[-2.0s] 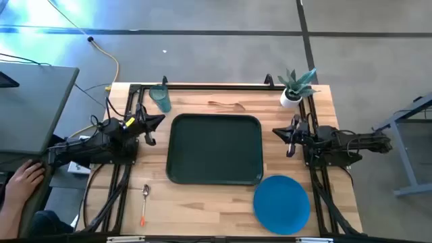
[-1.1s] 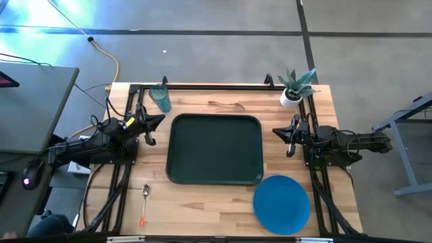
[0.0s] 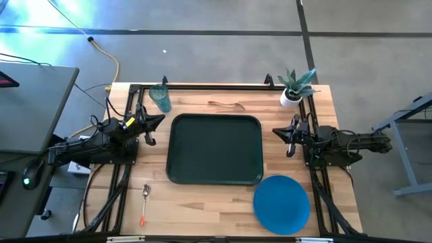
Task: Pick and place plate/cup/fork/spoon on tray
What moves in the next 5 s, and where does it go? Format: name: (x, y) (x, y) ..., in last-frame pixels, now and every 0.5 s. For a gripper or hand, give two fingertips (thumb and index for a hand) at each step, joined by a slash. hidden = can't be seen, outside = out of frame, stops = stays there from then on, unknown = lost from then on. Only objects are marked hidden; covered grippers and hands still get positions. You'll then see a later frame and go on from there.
robot's left gripper: (165, 115)/(165, 116) (165, 115)/(165, 116) (165, 115)/(165, 116) (165, 115)/(165, 116) (165, 115)/(165, 116) (167, 120)/(167, 120) (173, 124)/(173, 124) (178, 122)/(179, 124) (174, 114)/(175, 115) (175, 111)/(177, 113) (186, 109)/(188, 113)
robot's right gripper: (273, 130)/(273, 130) (273, 130)/(273, 130) (273, 130)/(273, 130) (273, 130)/(273, 130) (273, 130)/(273, 130) (276, 122)/(276, 122) (277, 119)/(277, 119) (274, 121)/(276, 118) (277, 113)/(282, 111) (272, 117)/(276, 115) (271, 116)/(275, 115)

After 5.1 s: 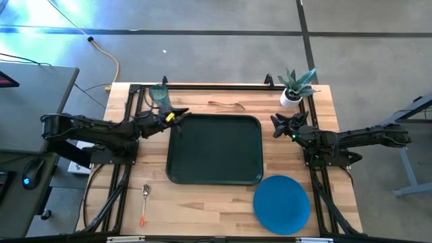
robot's left gripper: (190, 109)/(192, 112) (218, 115)/(220, 118) (238, 139)/(239, 143) (243, 155)/(243, 159) (250, 191)/(251, 196) (253, 201)/(254, 205) (251, 202)/(254, 205) (251, 195)/(254, 197) (252, 200)/(255, 202) (252, 204)/(254, 205) (256, 204)/(257, 206)
robot's right gripper: (271, 116)/(275, 115) (266, 125)/(269, 122) (266, 133)/(269, 131) (260, 150)/(264, 147) (262, 158)/(266, 155) (262, 152)/(266, 149) (260, 156)/(264, 152) (258, 157)/(261, 153) (259, 156)/(262, 152) (260, 158)/(263, 153) (281, 177)/(283, 172)

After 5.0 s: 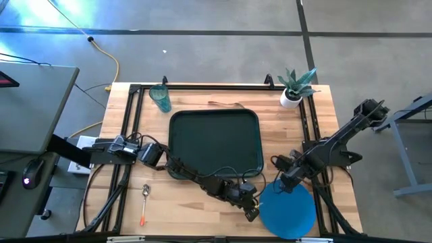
blue plate: (288, 209) (288, 212) (283, 212) (273, 210) (265, 208) (259, 207) (260, 207) (261, 207) (259, 215) (256, 215) (244, 183)
robot's left gripper: (256, 204)/(257, 206) (256, 205)/(260, 211) (256, 206)/(261, 211) (246, 202)/(250, 208) (239, 203)/(244, 209) (234, 197)/(239, 204) (230, 193)/(236, 198) (233, 196)/(239, 202) (237, 200)/(237, 200) (238, 201)/(238, 201) (227, 167)/(227, 167)
robot's right gripper: (281, 177)/(283, 172) (288, 182)/(291, 174) (285, 174)/(288, 166) (280, 171)/(284, 163) stops

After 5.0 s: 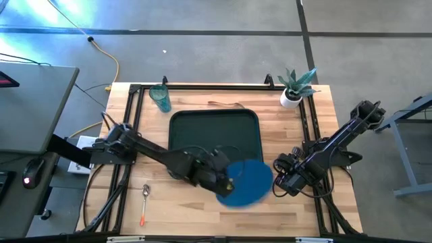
blue plate: (244, 183) (224, 144) (218, 143) (216, 143) (214, 144) (214, 145) (215, 145) (221, 148) stops
robot's left gripper: (227, 167)/(227, 167) (205, 135)/(205, 135) (196, 130)/(196, 130) (193, 127)/(195, 129) (190, 126)/(192, 127) (201, 153)/(201, 153) (196, 160)/(196, 160) (197, 157)/(197, 157) (204, 134)/(204, 134) (209, 123)/(209, 123) (224, 114)/(224, 114)
robot's right gripper: (277, 171)/(281, 163) (275, 170)/(280, 162) (275, 169)/(279, 161) (274, 169)/(279, 161) (265, 162)/(270, 155) (254, 146)/(260, 141) (256, 156)/(258, 154) (261, 157)/(262, 156) (247, 127)/(249, 126) (240, 114)/(243, 112) (245, 120)/(248, 118)

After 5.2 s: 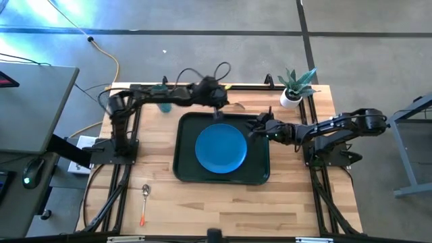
fork with orange handle: (227, 105) (227, 105) (227, 105) (227, 105) (227, 104) (235, 91) (239, 89) (238, 107) (241, 113) (242, 115) (242, 117)
hand on the left: outside (195, 238)/(203, 229) (183, 233)/(189, 222) (180, 231)/(187, 220) (179, 230)/(186, 219) outside outside outside outside outside outside
robot's left gripper: (229, 103)/(229, 104) (228, 100)/(228, 103) (220, 99)/(220, 100) (216, 97)/(215, 101) (213, 100)/(213, 103) (218, 88)/(218, 89) (231, 98)/(231, 98) (233, 115)/(233, 115) (235, 122)/(235, 122) (236, 124)/(236, 124) (235, 126)/(235, 126)
robot's right gripper: (244, 124)/(246, 122) (246, 124)/(248, 122) (246, 123)/(248, 121) (246, 123)/(248, 121) (246, 123)/(248, 121) (245, 120)/(247, 118) (248, 117)/(251, 114) (244, 116)/(247, 111) (244, 115)/(247, 109) (245, 114)/(246, 111) (245, 114)/(245, 112)

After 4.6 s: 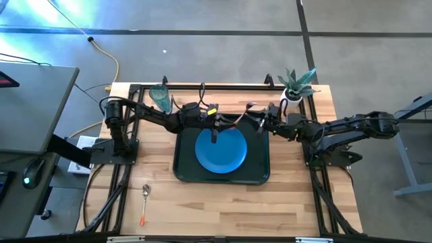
fork with orange handle: (242, 115) (242, 117) (247, 117) (251, 117) (258, 119) (265, 140) (263, 153) stops
robot's left gripper: (236, 124)/(236, 124) (235, 126)/(235, 126) (235, 128)/(235, 129) (230, 122)/(231, 125) (227, 123)/(228, 125) (225, 128)/(225, 131) (223, 127)/(223, 129) (217, 129)/(217, 131) (215, 137)/(215, 137) (215, 131)/(215, 133) (183, 149)/(184, 149)
robot's right gripper: (245, 114)/(246, 111) (245, 114)/(245, 112) (244, 116)/(244, 116) (246, 121)/(246, 121) (259, 116)/(259, 116) (264, 132)/(264, 132) (259, 145)/(259, 145) (261, 140)/(261, 140) (261, 143)/(261, 143) (259, 141)/(261, 140) (252, 133)/(254, 131)

